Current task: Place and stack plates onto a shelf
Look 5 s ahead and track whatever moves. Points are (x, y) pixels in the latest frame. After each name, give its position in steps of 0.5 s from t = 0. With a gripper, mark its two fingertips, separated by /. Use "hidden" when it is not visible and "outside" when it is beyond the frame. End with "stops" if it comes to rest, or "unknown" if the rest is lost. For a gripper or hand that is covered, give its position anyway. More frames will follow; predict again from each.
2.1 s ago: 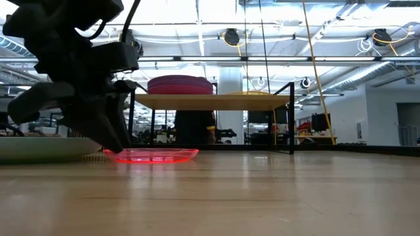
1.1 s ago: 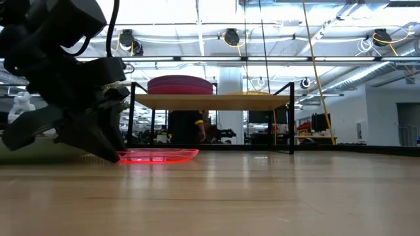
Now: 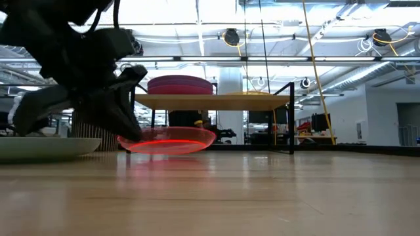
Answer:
translucent pink plate: (167, 140) (180, 123) (193, 105) (194, 102) (193, 102) (200, 104) (208, 109) (220, 122) (230, 124) (237, 100) (243, 60)
robot's left gripper: (142, 139)/(141, 139) (137, 124)/(137, 125) (146, 102)/(146, 102) (142, 105)/(141, 106) (135, 95)/(134, 96) (136, 95)/(135, 96) (172, 71)/(163, 76) (195, 42)/(182, 49) (189, 41)/(189, 43) (169, 46)/(176, 50) (159, 65)/(168, 70)
robot's right gripper: outside outside (300, 59)/(276, 61) (277, 79)/(266, 77) (268, 107)/(258, 102) (266, 105)/(264, 104) (264, 100)/(264, 100) (263, 105)/(263, 105) (264, 114)/(264, 114) (265, 91)/(265, 91) (264, 49)/(264, 49)

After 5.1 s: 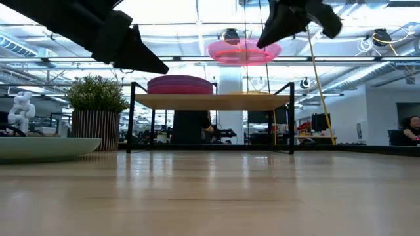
translucent pink plate: (244, 52) (245, 69) (245, 83) (244, 87) (244, 90) (245, 93) stops
robot's left gripper: (160, 66)/(169, 71) (166, 76)/(176, 78) (167, 78)/(176, 79) (167, 79)/(176, 80) (167, 80)/(176, 81) (166, 82)/(175, 83) (167, 88)/(173, 86) (149, 103)/(150, 94) (100, 122)/(98, 111) (35, 138)/(12, 135) (28, 140)/(3, 145)
robot's right gripper: (263, 45)/(263, 45) (258, 62)/(258, 62) (255, 74)/(255, 74) (253, 83)/(253, 83) (254, 85)/(254, 85) (253, 81)/(252, 78) (258, 54)/(257, 53) (285, 37)/(281, 40) (304, 54)/(299, 56) (295, 39)/(290, 42) (296, 39)/(290, 42)

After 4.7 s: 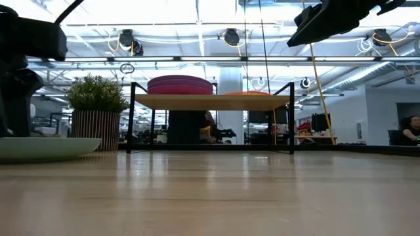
opaque pale green plate: (28, 149) (28, 149) (35, 137) (43, 126) (69, 98) (126, 57) (177, 38) (177, 58) (180, 68) (179, 70) (177, 71)
robot's left gripper: (25, 139)/outside (18, 151)/outside (14, 153)/(7, 155) (13, 150)/(12, 150) (39, 81)/(38, 80) (109, 42)/(109, 42) (165, 32)/(165, 32) (171, 53)/(171, 53) (176, 64)/(176, 64) (174, 67)/(174, 67) (173, 68)/(173, 68)

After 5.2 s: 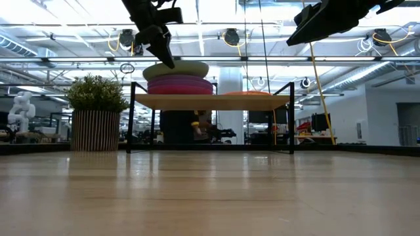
opaque pale green plate: (176, 71) (178, 76) (180, 80) stops
robot's left gripper: (173, 68)/(173, 68) (176, 69)/(176, 70) (178, 68)/(178, 69) (174, 49)/(173, 49) (132, 28)/(127, 25) (20, 60)/outside outside outside outside outside (7, 113)/(7, 113)
robot's right gripper: (295, 38)/(289, 42) (295, 38)/(289, 42) (296, 39)/(290, 43) (298, 39)/(292, 42) (302, 38)/(296, 42) (297, 28)/(291, 33) (297, 28)/(291, 33) (297, 28)/(291, 33) (297, 28)/(291, 33) (297, 28)/(291, 33) (279, 22)/(276, 27)

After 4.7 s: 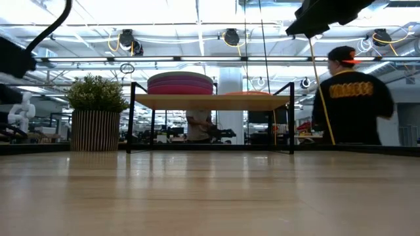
translucent green plate: hidden (72, 79) (127, 65) (169, 65) (183, 78) (181, 93) (178, 107) (176, 119) (178, 118) (180, 116) (179, 111)
robot's left gripper: outside (60, 78)/(60, 78) (119, 64)/(119, 64) (142, 63)/(142, 63) (156, 74)/(156, 74) (161, 77)/(161, 77) (159, 84)/(159, 84) (156, 105)/(156, 105) (156, 105)/(156, 105) (160, 102)/(160, 102) (164, 100)/(165, 97)
robot's right gripper: (295, 26)/(289, 31) (274, 26)/(272, 31) (249, 43)/(246, 44) (243, 25)/(238, 23) (239, 41)/(238, 39) (239, 42)/(239, 39) (265, 53)/(254, 50) (240, 107)/(232, 95) (238, 113)/(233, 106) (237, 112)/(237, 111) (236, 110)/(236, 110)

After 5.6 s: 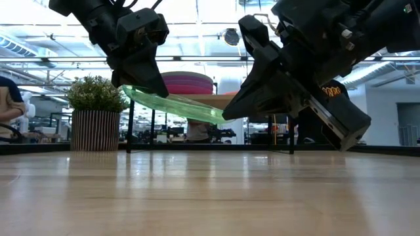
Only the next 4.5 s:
translucent green plate: (179, 106) (181, 107) (183, 110) (190, 119) (213, 108) (227, 96) (235, 78) (237, 67) (237, 57) (237, 52)
robot's left gripper: (165, 100)/(167, 97) (166, 98)/(172, 91) (166, 98)/(173, 92) (163, 100)/(169, 96) (164, 97)/(167, 94) (168, 93)/(171, 89) (168, 93)/(171, 89) (168, 93)/(171, 89) (167, 93)/(170, 88) (170, 88)/(173, 83)
robot's right gripper: (231, 106)/(231, 106) (230, 105)/(230, 105) (231, 106)/(231, 106) (234, 109)/(234, 109) (251, 90)/(251, 90) (266, 67)/(266, 67) (267, 59)/(267, 59) (252, 42)/(252, 42) (244, 42)/(244, 42) (253, 36)/(253, 36)

